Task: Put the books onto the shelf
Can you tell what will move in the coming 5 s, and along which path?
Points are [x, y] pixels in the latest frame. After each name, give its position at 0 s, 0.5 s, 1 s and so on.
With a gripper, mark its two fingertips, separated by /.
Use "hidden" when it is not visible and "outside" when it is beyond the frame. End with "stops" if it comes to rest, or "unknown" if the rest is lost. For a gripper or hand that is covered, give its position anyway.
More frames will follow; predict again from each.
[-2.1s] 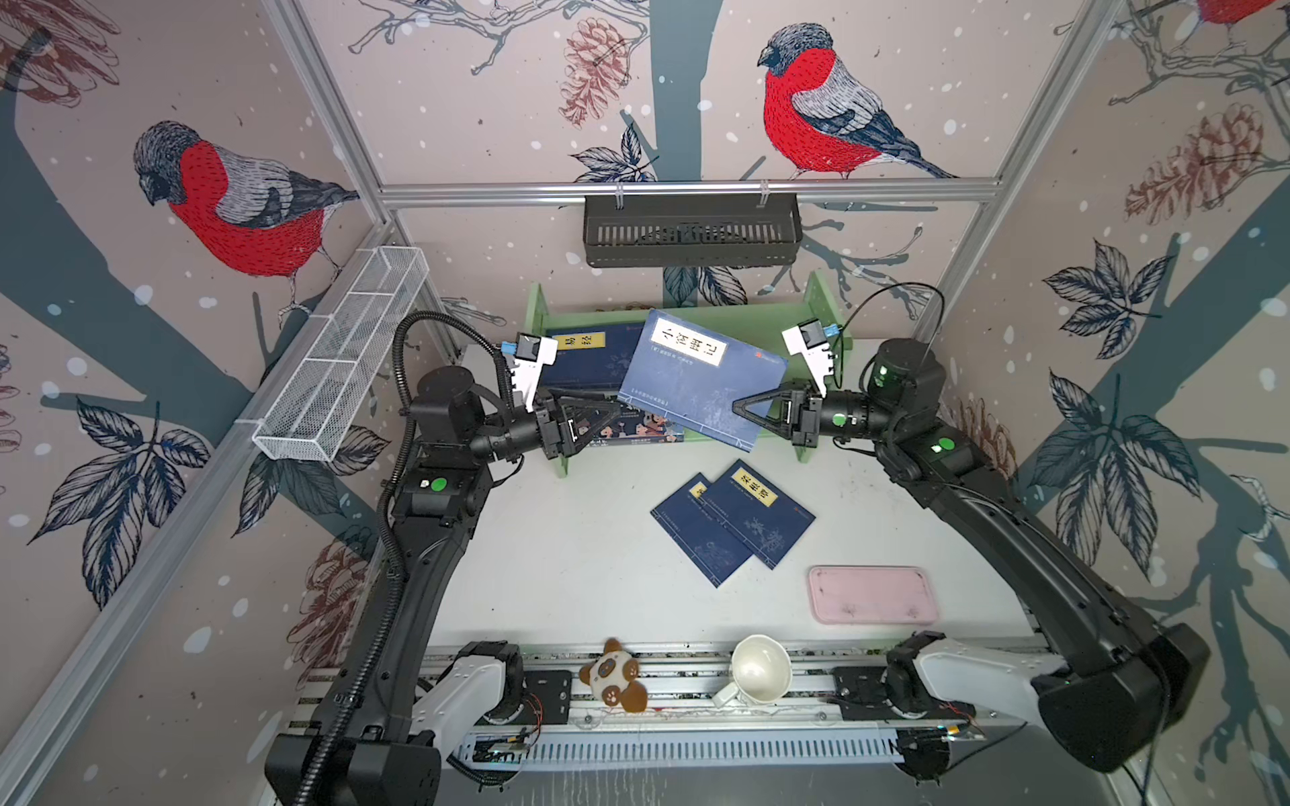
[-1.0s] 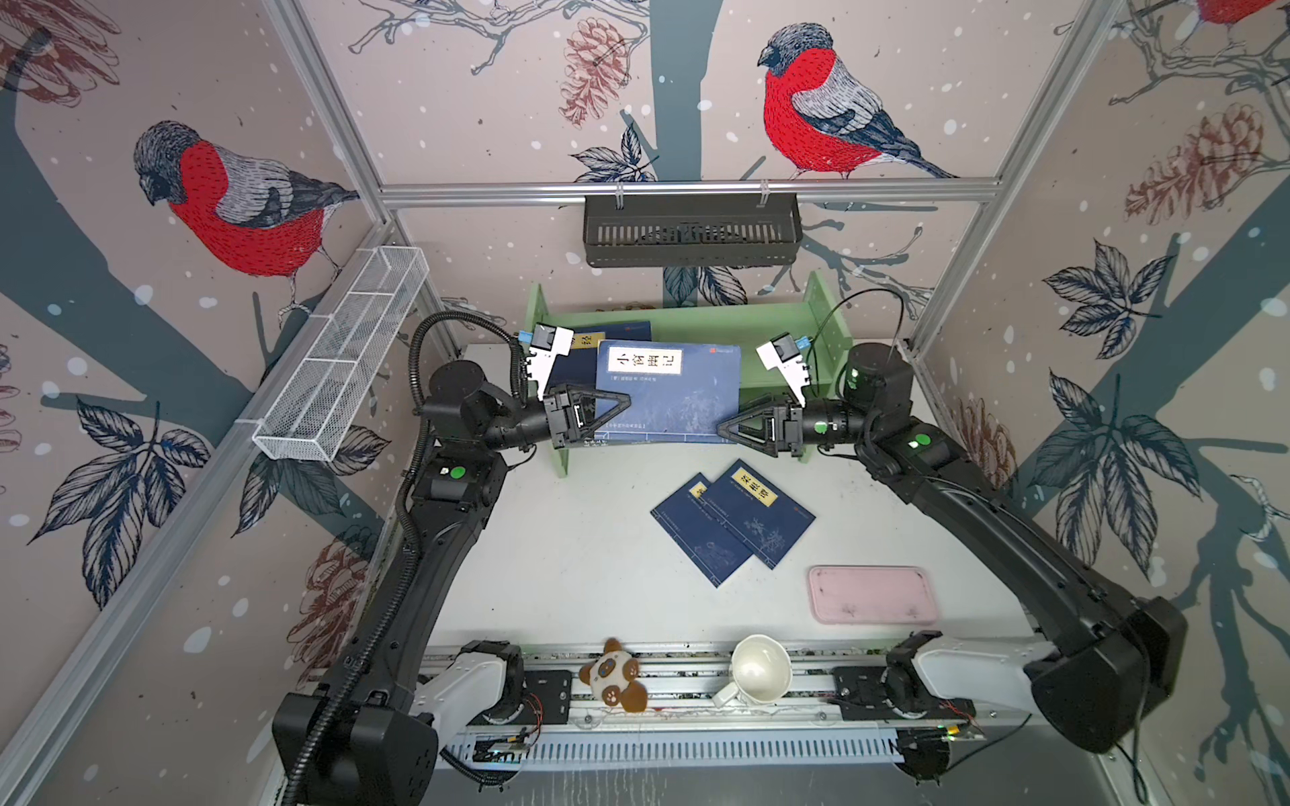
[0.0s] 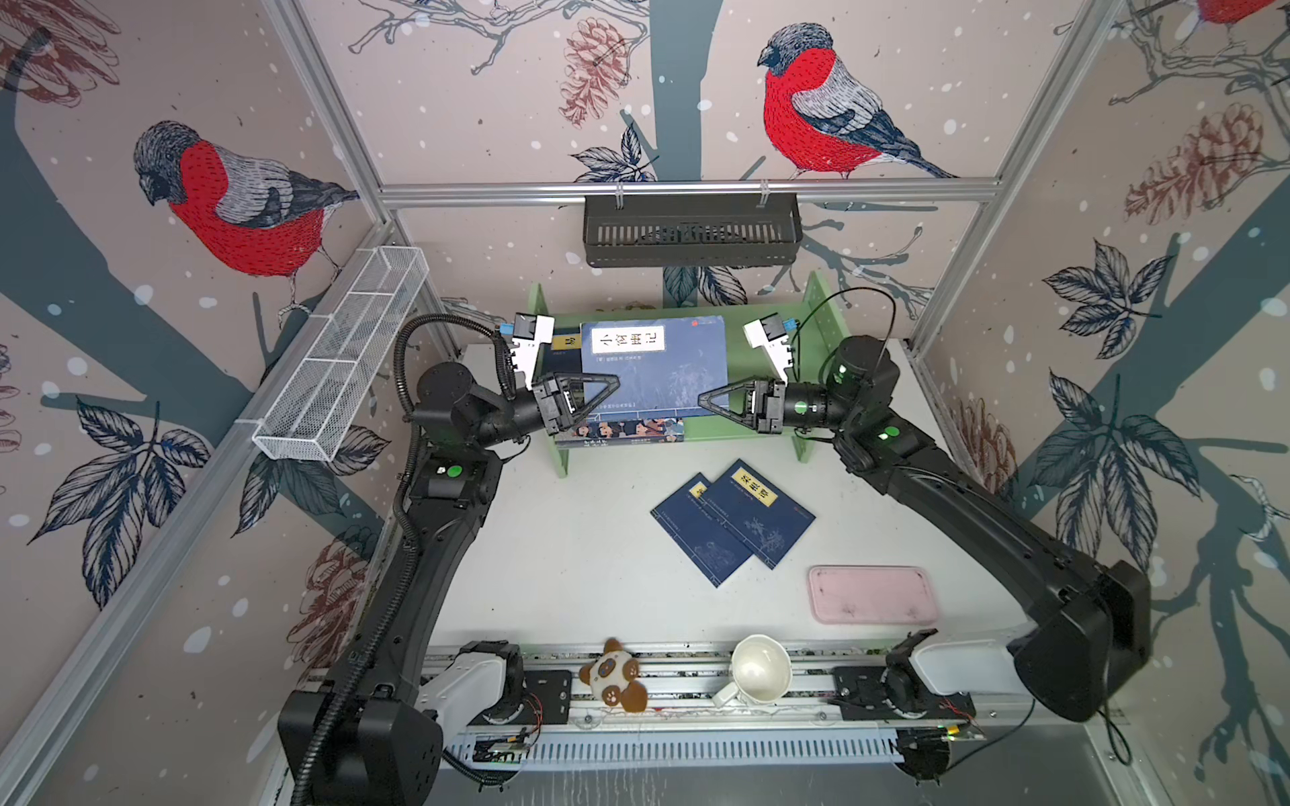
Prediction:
blue book with yellow label: [655, 369] [673, 337] [635, 332] [613, 337] [609, 345] [610, 351] [613, 355] [611, 355] [607, 351] stops
robot's left gripper: [615, 380]/[617, 382] [559, 342]/[586, 348] [545, 330]/[575, 335] [554, 336]/[581, 340] [559, 339]/[583, 342] stops
robot's right gripper: [700, 402]/[700, 401] [713, 373]/[714, 372] [674, 358]/[674, 359] [645, 358]/[646, 359] [641, 362]/[643, 363] [638, 359]/[651, 367] [649, 361]/[664, 368] stops

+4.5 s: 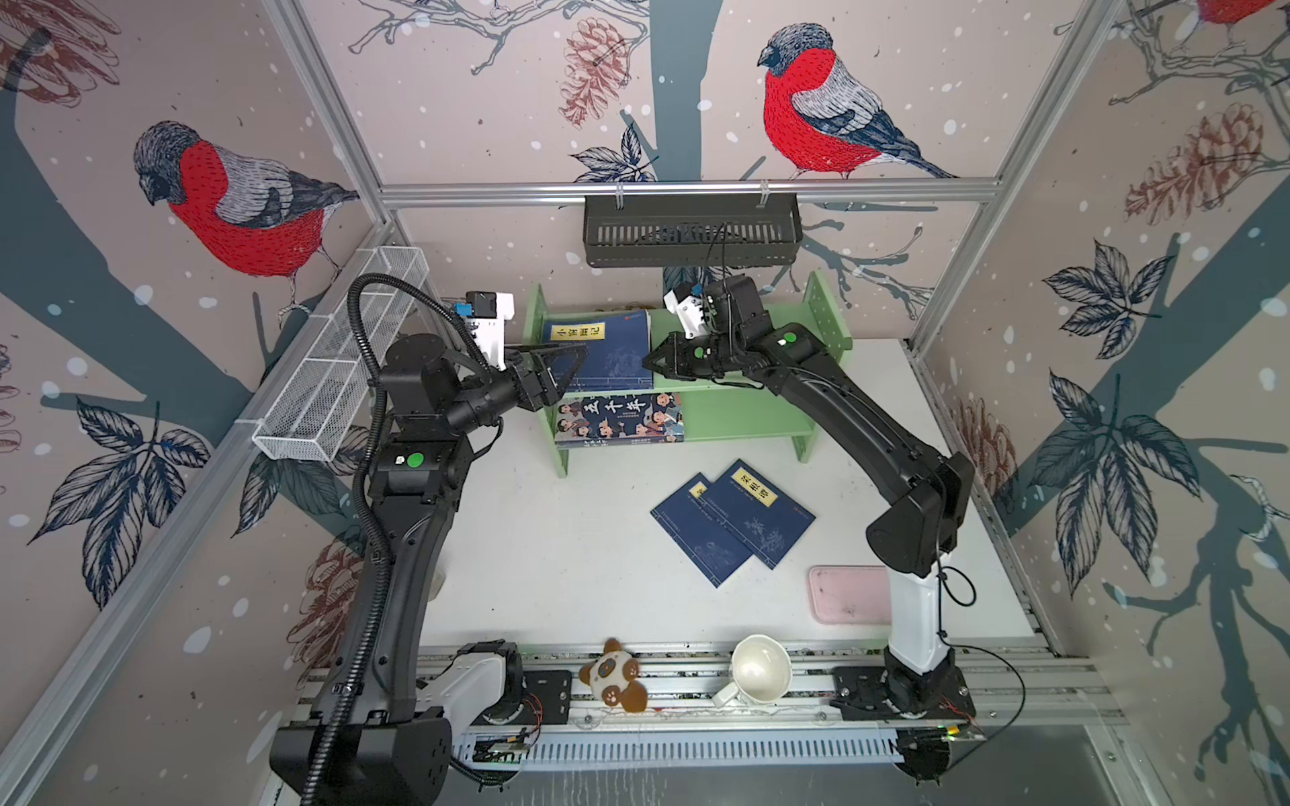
robot's right gripper: [647, 360]/[648, 361] [656, 360]/[658, 360] [651, 365]/[652, 365] [651, 365]/[653, 365] [649, 366]/[650, 366] [656, 364]/[658, 364] [651, 362]/[652, 363] [652, 361]/[654, 362] [647, 361]/[649, 362] [643, 358]/[660, 362] [665, 353]/[678, 354]

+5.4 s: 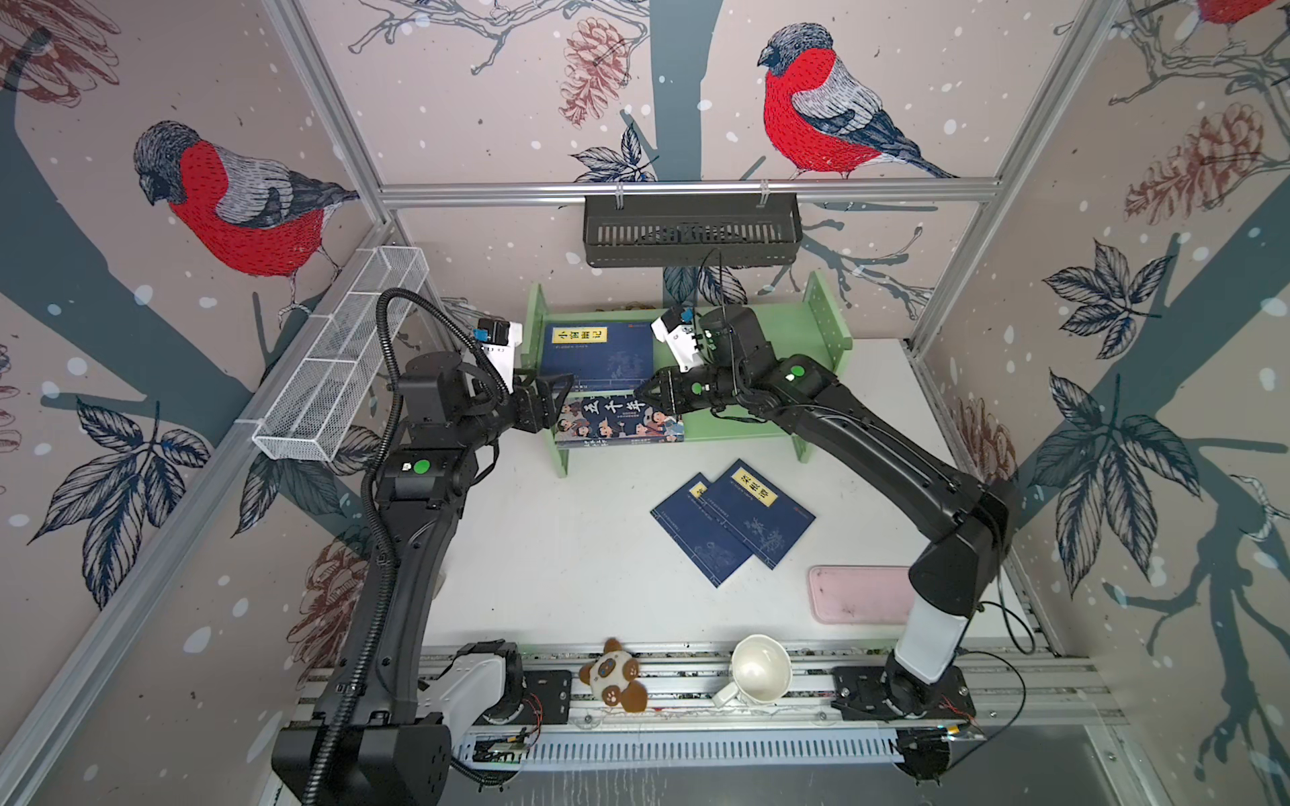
robot's left gripper: [537, 371]/[572, 378] [531, 381]/[567, 386] [531, 381]/[567, 387] [532, 377]/[568, 384] [534, 380]/[569, 386] [535, 381]/[570, 387] [535, 381]/[570, 387] [549, 388]/[581, 396] [594, 453]/[615, 464] [594, 475]/[617, 480] [598, 480]/[619, 486]
robot's right gripper: [636, 390]/[642, 390] [631, 386]/[638, 386] [630, 388]/[639, 387] [661, 363]/[673, 364] [650, 367]/[663, 368] [642, 372]/[654, 372] [642, 375]/[655, 375] [704, 393]/[721, 392] [792, 455]/[814, 466] [811, 475]/[832, 491] [799, 484]/[819, 496]

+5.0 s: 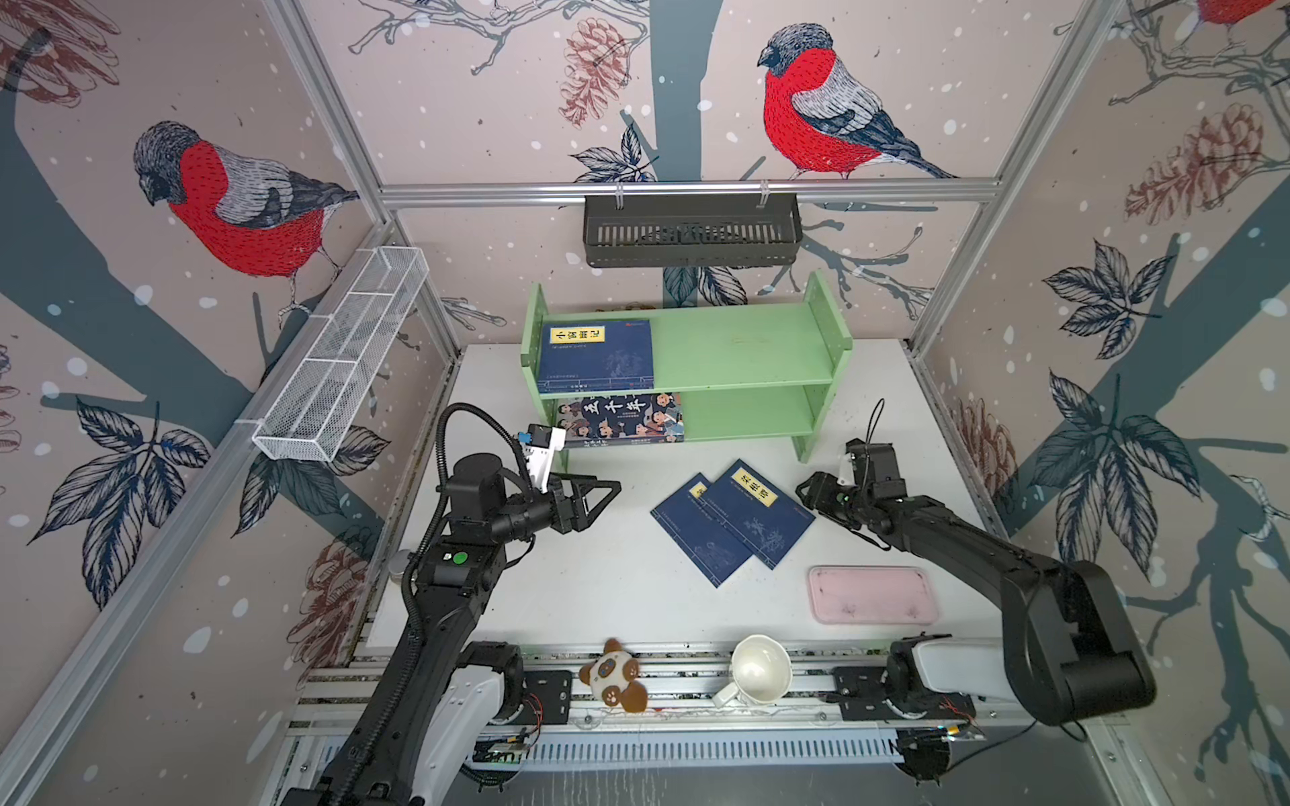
blue book with yellow label: [758, 512] [754, 514] [740, 514] [734, 514] stops
robot's left gripper: [598, 480]/[619, 486] [609, 489]/[628, 496] [616, 498]/[637, 506] [629, 502]/[651, 511] [642, 506]/[663, 514] [662, 519]/[682, 526] [676, 526]/[696, 531] [681, 532]/[699, 538] [687, 534]/[706, 540] [691, 536]/[709, 540] [698, 534]/[716, 538]
robot's right gripper: [799, 484]/[819, 496] [772, 493]/[793, 501] [762, 503]/[784, 509] [759, 513]/[777, 518] [752, 522]/[763, 525] [752, 526]/[764, 530] [759, 532]/[764, 533] [763, 538]/[774, 541] [765, 535]/[776, 538] [761, 525]/[772, 529] [755, 523]/[767, 526]

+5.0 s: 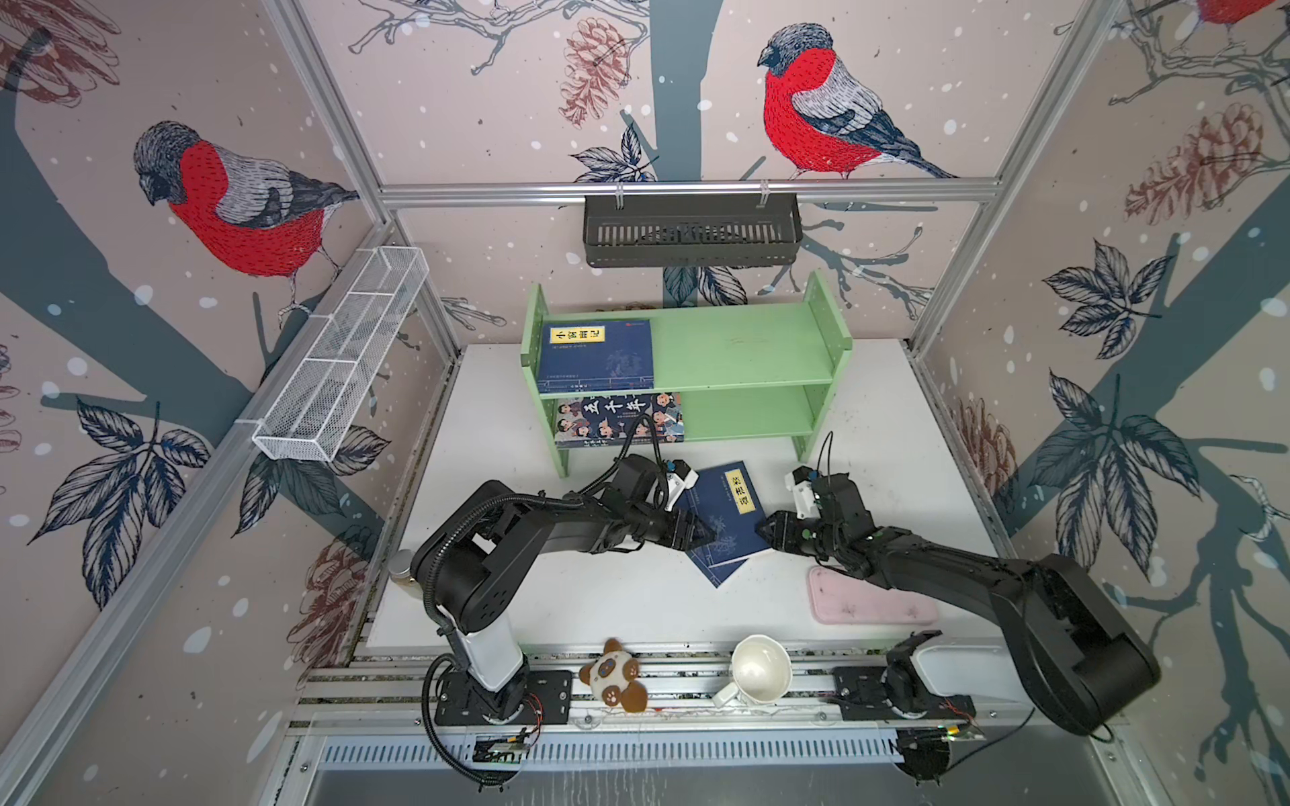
blue book with yellow label: [728, 514] [728, 514] [730, 514] [746, 504] [749, 507] [740, 509] [728, 511] [718, 509] [708, 506] [706, 500] [704, 451]
robot's left gripper: [698, 534]/[716, 538] [698, 534]/[716, 538] [699, 531]/[716, 537] [694, 523]/[712, 534] [675, 508]/[694, 518] [673, 510]/[693, 517] [677, 511]/[695, 512] [680, 503]/[692, 502] [689, 493]/[691, 492] [692, 486]/[693, 487] [693, 435]/[693, 436]
robot's right gripper: [755, 523]/[767, 526] [756, 523]/[762, 525] [754, 534]/[757, 534] [767, 524]/[768, 524] [767, 519]/[768, 519] [764, 517]/[764, 518] [755, 524]/[756, 524] [741, 526]/[741, 526] [739, 527]/[739, 526] [750, 509]/[762, 505] [797, 453]/[812, 450]

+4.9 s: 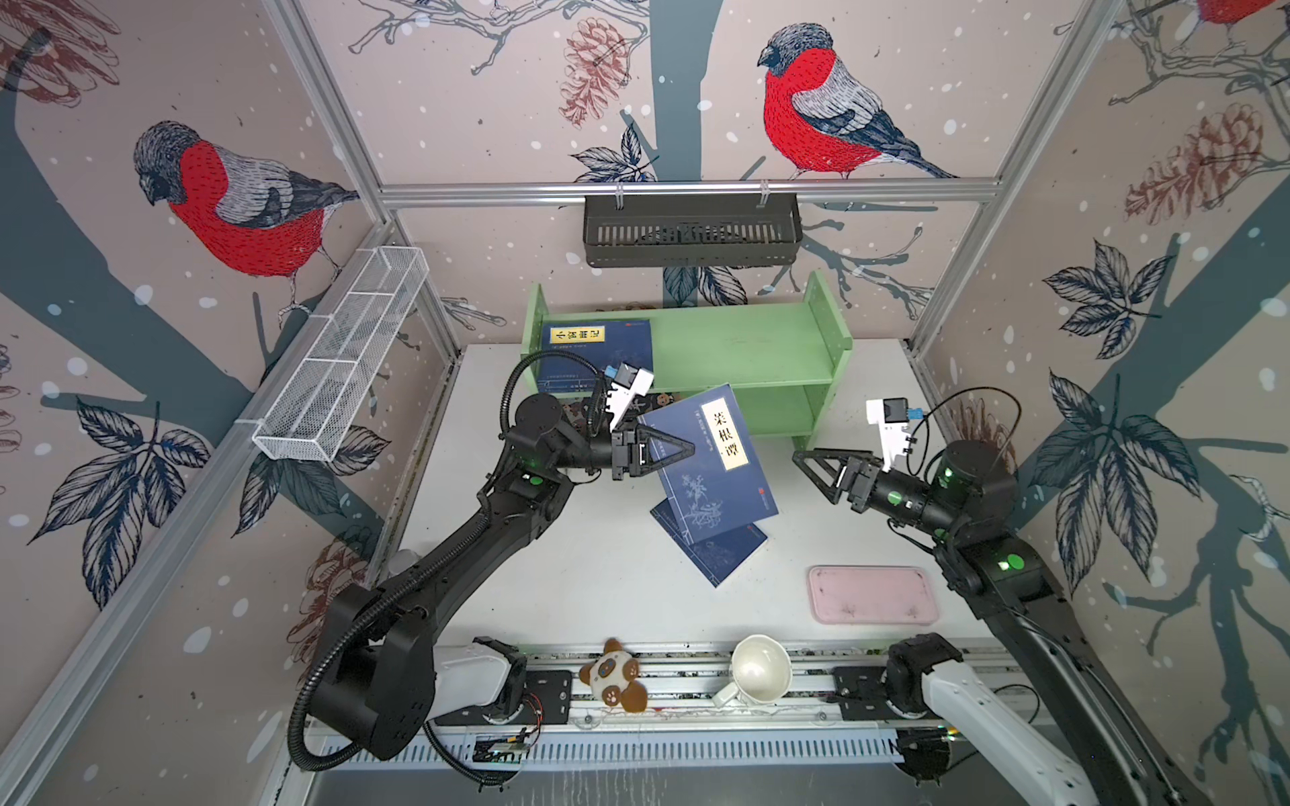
blue book with yellow label: [707, 463] [683, 373] [648, 361] [636, 364] [640, 370] [669, 380] [674, 398] [659, 410] [652, 400] [649, 384] [647, 379]
robot's left gripper: [693, 446]/[692, 448] [671, 362]/[673, 364] [624, 350]/[625, 349] [616, 356]/[616, 356] [615, 367]/[615, 366] [605, 390]/[611, 396] [605, 404]/[613, 416] [616, 421]/[617, 425] [617, 408]/[617, 409] [611, 388]/[612, 389] [606, 381]/[608, 382]
robot's right gripper: [794, 457]/[810, 454] [787, 427]/[798, 424] [706, 429]/[715, 420] [672, 413]/[678, 404] [664, 402]/[664, 402] [705, 393]/[705, 392] [713, 433]/[713, 432] [694, 434]/[693, 432] [691, 428]/[690, 419] [699, 418]/[698, 414] [693, 403]/[693, 402]

